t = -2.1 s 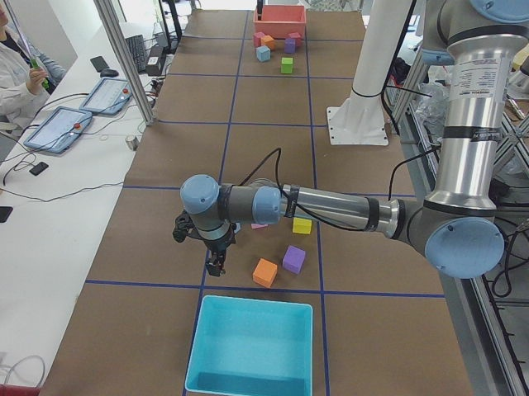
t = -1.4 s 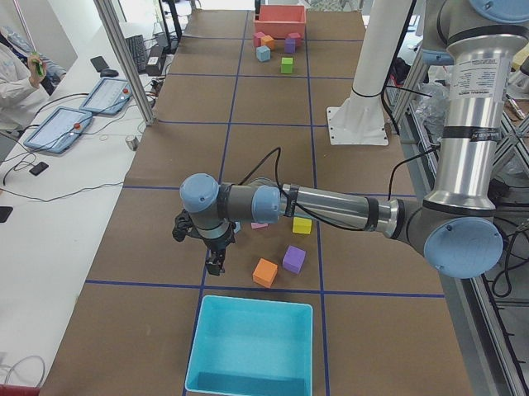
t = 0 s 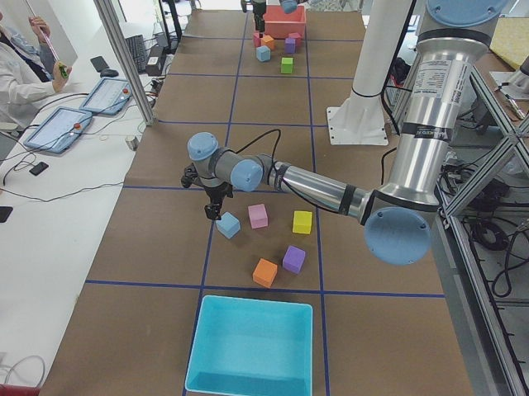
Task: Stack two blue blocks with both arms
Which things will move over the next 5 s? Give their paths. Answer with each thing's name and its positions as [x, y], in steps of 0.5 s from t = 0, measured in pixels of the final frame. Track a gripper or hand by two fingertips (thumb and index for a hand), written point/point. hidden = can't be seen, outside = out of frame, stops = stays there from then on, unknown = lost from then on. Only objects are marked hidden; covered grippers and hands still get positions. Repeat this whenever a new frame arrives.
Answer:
hand on the left: [38, 22]/[31, 18] [25, 26]/[20, 20] [25, 35]/[32, 34] [24, 39]/[36, 42] [20, 36]/[29, 38] [18, 32]/[20, 28] [17, 28]/[11, 18] stops
hand on the right: [61, 65]/[69, 68] [72, 74]/[80, 77] [78, 78]/[85, 83] [79, 81]/[87, 86] [79, 82]/[86, 87] stops
robot's left gripper: [219, 219]/[230, 198] [217, 216]/[229, 197] [217, 222]/[229, 204] [212, 229]/[225, 211] [213, 230]/[226, 212] [216, 233]/[229, 214] [220, 231]/[232, 213] stops
robot's right gripper: [261, 38]/[257, 31] [263, 45]/[258, 38] [264, 48]/[258, 41] [263, 49]/[257, 41] [263, 49]/[257, 41] [264, 49]/[257, 42] [265, 50]/[258, 43] [266, 51]/[259, 44] [267, 54]/[261, 47] [268, 56]/[262, 49] [267, 57]/[262, 53]

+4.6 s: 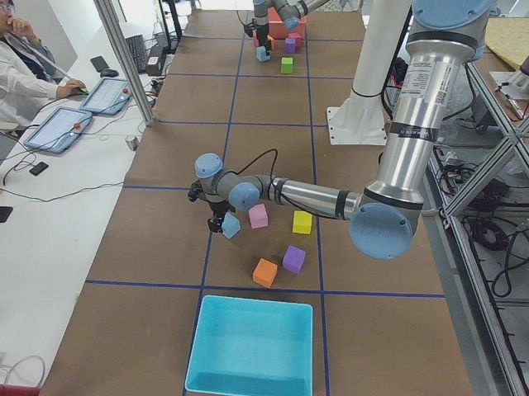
light blue block: [228, 225] [228, 225] [228, 225] [229, 225] [229, 223] [230, 222] [229, 212] [229, 192] [231, 168] [233, 144] [235, 133]
light blue block: [263, 54] [260, 55] [258, 56] [255, 61] [253, 68] [250, 75] [249, 88] [248, 99] [247, 107] [246, 116] [246, 118]
hand on the left: [16, 31]/[9, 20] [16, 30]/[9, 19] [16, 29]/[8, 18] [16, 29]/[8, 18] [16, 29]/[8, 19] [16, 29]/[8, 19] [30, 26]/[27, 16] [31, 26]/[29, 17] [22, 28]/[17, 20] [13, 30]/[6, 23] [13, 30]/[5, 22]
robot's left gripper: [221, 231]/[233, 213] [221, 232]/[233, 213] [221, 232]/[233, 213] [223, 232]/[235, 214] [225, 231]/[236, 214] [226, 228]/[236, 213] [224, 218]/[231, 207] [222, 185]/[226, 176] [225, 160]/[226, 151] [231, 146]/[231, 137] [235, 139]/[234, 130]
robot's right gripper: [268, 56]/[262, 50] [267, 58]/[262, 53] [263, 58]/[259, 54] [255, 60]/[252, 56] [252, 70]/[249, 65] [251, 79]/[250, 74] [250, 94]/[250, 88] [248, 106]/[248, 100] [247, 114]/[247, 108] [247, 121]/[247, 115] [247, 122]/[247, 112]

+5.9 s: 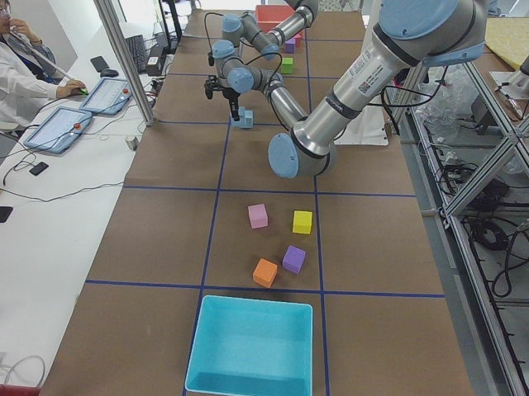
light blue block: [238, 117] [240, 113] [243, 109] stops
robot's left gripper: [237, 121]/[236, 113] [241, 115]/[241, 108] [242, 112]/[243, 104] [242, 113]/[243, 105] [242, 113]/[243, 103] [240, 112]/[241, 98] [225, 112]/[228, 97] [196, 140]/[207, 123] [181, 197]/[196, 175] [212, 270]/[223, 242] [236, 296]/[244, 266]
robot's right gripper: [231, 96]/[231, 87] [229, 91]/[228, 82] [229, 90]/[228, 80] [229, 89]/[228, 80] [229, 89]/[228, 80] [227, 85]/[226, 76] [220, 57]/[220, 49] [231, 25]/[230, 17] [247, 10]/[247, 3] [257, 5]/outside [265, 7]/outside

